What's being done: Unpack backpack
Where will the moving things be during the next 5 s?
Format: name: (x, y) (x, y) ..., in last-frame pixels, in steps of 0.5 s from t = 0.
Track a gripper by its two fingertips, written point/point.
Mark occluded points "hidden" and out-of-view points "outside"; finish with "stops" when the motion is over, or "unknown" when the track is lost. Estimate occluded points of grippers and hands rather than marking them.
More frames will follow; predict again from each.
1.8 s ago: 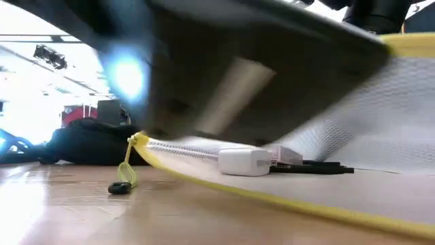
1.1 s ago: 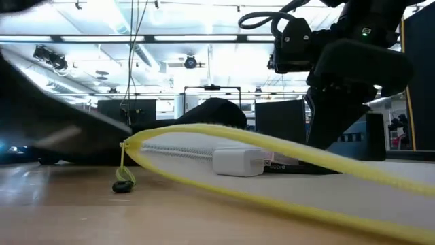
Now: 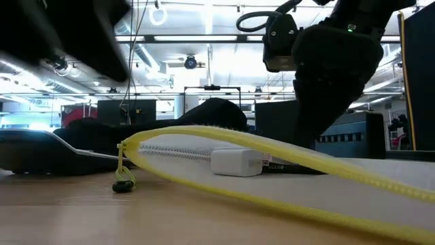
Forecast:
white mesh pouch with yellow zipper: (296, 174) (307, 174) (317, 174) (319, 168) (319, 163) (313, 163) (313, 174) (308, 181) (306, 184) stops
white wall charger: (237, 163) (246, 161) (256, 160) (258, 160) (233, 161) hidden (150, 163) (131, 165) (124, 166) (133, 162) (148, 164)
small pink box: (266, 157) (275, 156) (284, 155) (287, 154) (268, 151) hidden hidden hidden hidden hidden hidden
black pen: (298, 169) (306, 168) (315, 167) (317, 167) (284, 164) hidden hidden hidden hidden hidden hidden
robot's left gripper: (127, 83)/(72, 71) (193, 140)/(195, 146) (219, 136)/(227, 143) (223, 133)/(230, 140) (225, 132)/(234, 144) (223, 169)/(234, 183) (227, 148)/(227, 148) (145, 108)/(144, 107) (145, 142)/(138, 144) (139, 156)/(116, 163) (139, 171)/(123, 177)
robot's right gripper: (293, 152)/(293, 152) (291, 151)/(291, 151) (289, 150)/(289, 150) (287, 123)/(287, 123) (292, 171)/(292, 171) (289, 174)/(289, 174) (290, 175)/(290, 175) (290, 175)/(290, 175) (285, 174)/(285, 174) (283, 174)/(283, 174) (279, 174)/(279, 174)

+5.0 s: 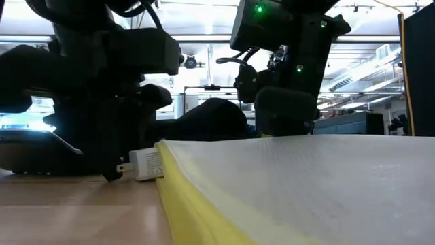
white wall charger: (148, 164) (145, 164) (142, 163) (140, 163) (141, 159) (137, 157) (128, 151) (65, 69) hidden hidden hidden
robot's left gripper: (139, 171)/(123, 177) (134, 142)/(118, 140) (148, 164)/(137, 168) (149, 135)/(133, 138) (146, 138)/(136, 145) (149, 171)/(139, 178) (148, 172)/(145, 174) (98, 83)/(88, 81) outside outside outside

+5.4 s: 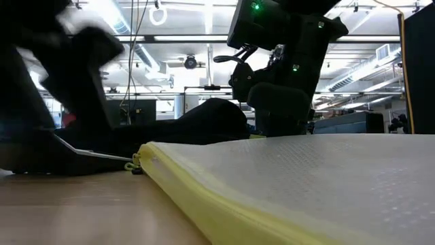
white mesh pouch with yellow zipper: (302, 184) (296, 179) (299, 136) (257, 132) (230, 132) (226, 139) (239, 118) (250, 102) (249, 155) (248, 191) (248, 191)
small pink box: hidden hidden (238, 157) hidden hidden hidden hidden hidden (58, 17) hidden hidden
robot's left gripper: (107, 129)/(61, 139) (181, 153)/(174, 163) (239, 116)/(240, 121) (221, 137)/(211, 151) (220, 156)/(210, 177) (221, 145)/(220, 148) (218, 127)/(217, 130) (223, 86)/(220, 89) (129, 23)/(125, 24) outside outside
robot's right gripper: (272, 173)/(272, 173) (266, 172)/(266, 172) (260, 171)/(260, 171) (258, 172)/(258, 172) (250, 170)/(250, 170) (258, 171)/(258, 171) (279, 176)/(279, 176) (283, 177)/(283, 177) stops

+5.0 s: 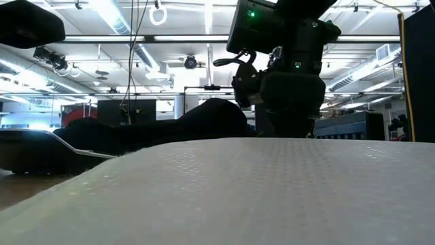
white mesh pouch with yellow zipper: (248, 191) (248, 191) (248, 190) (248, 189) (237, 179) (233, 148) (230, 118) (224, 116) (251, 157) (264, 161) (265, 157)
robot's left gripper: outside (17, 57)/outside (68, 61)/(14, 46) (84, 174)/(65, 175) (151, 164)/(143, 164) (224, 113)/(219, 115) (235, 104)/(225, 112) (228, 105)/(218, 117) (212, 127)/(197, 142) (222, 145)/(213, 160) (231, 142)/(221, 157)
robot's right gripper: (283, 178)/(283, 178) (282, 178)/(282, 178) (280, 178)/(280, 178) (279, 177)/(279, 177) (276, 177)/(276, 177) (267, 175)/(267, 175) (250, 170)/(250, 170) (230, 141)/(230, 141) (289, 153)/(289, 153) (301, 181)/(301, 181) (293, 181)/(293, 181)

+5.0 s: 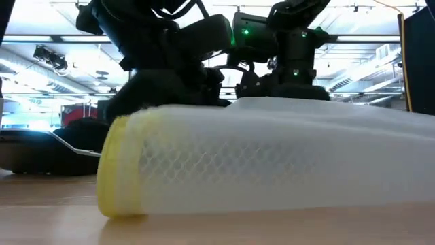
white mesh pouch with yellow zipper: (265, 157) (248, 126) (224, 112) (221, 124) (217, 131) (217, 122) (221, 130) (224, 138) (223, 111) (222, 75) (234, 77)
robot's left gripper: (231, 142)/(221, 157) (233, 132)/(213, 156) (233, 146)/(204, 173) (231, 161)/(206, 185) (229, 163)/(205, 187) (233, 161)/(209, 185) (236, 158)/(213, 183) (232, 145)/(211, 169) (209, 128)/(180, 152) (249, 103)/(236, 121) (255, 112)/(231, 136)
robot's right gripper: (293, 181)/(293, 181) (285, 176)/(285, 176) (264, 156)/(264, 156) (284, 139)/(284, 139) (277, 49)/(277, 49) (281, 34)/(278, 55) (267, 109)/(269, 135) (290, 124)/(290, 124) (279, 59)/(279, 59) (253, 5)/(253, 5) (256, 16)/(256, 16)

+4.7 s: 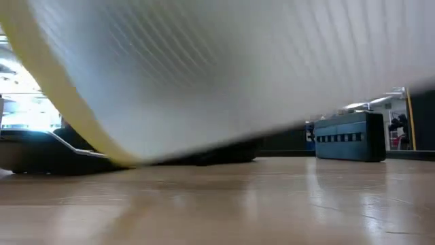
white mesh pouch with yellow zipper: (221, 61) (238, 90) (238, 133) (236, 163) (224, 146) (223, 157) (237, 191) (245, 197) (245, 197) (222, 172) (217, 131)
robot's left gripper: (267, 81)/(251, 101) (251, 145)/(226, 171) (260, 157)/(238, 182) (259, 158)/(238, 183) (263, 158)/(239, 183) (267, 141)/(250, 168) (220, 100)/(201, 116) (133, 157)/(81, 164) (137, 184)/(77, 193) (168, 163)/(107, 165) (235, 127)/(200, 138)
robot's right gripper: (254, 7)/(254, 7) (257, 25)/(257, 25) (302, 45)/(302, 45) (371, 132)/(371, 132) (328, 185)/(328, 185) (316, 182)/(316, 182) (322, 184)/(322, 184) (323, 184)/(323, 184) (321, 184)/(321, 184) (317, 183)/(317, 183) (313, 182)/(313, 182)

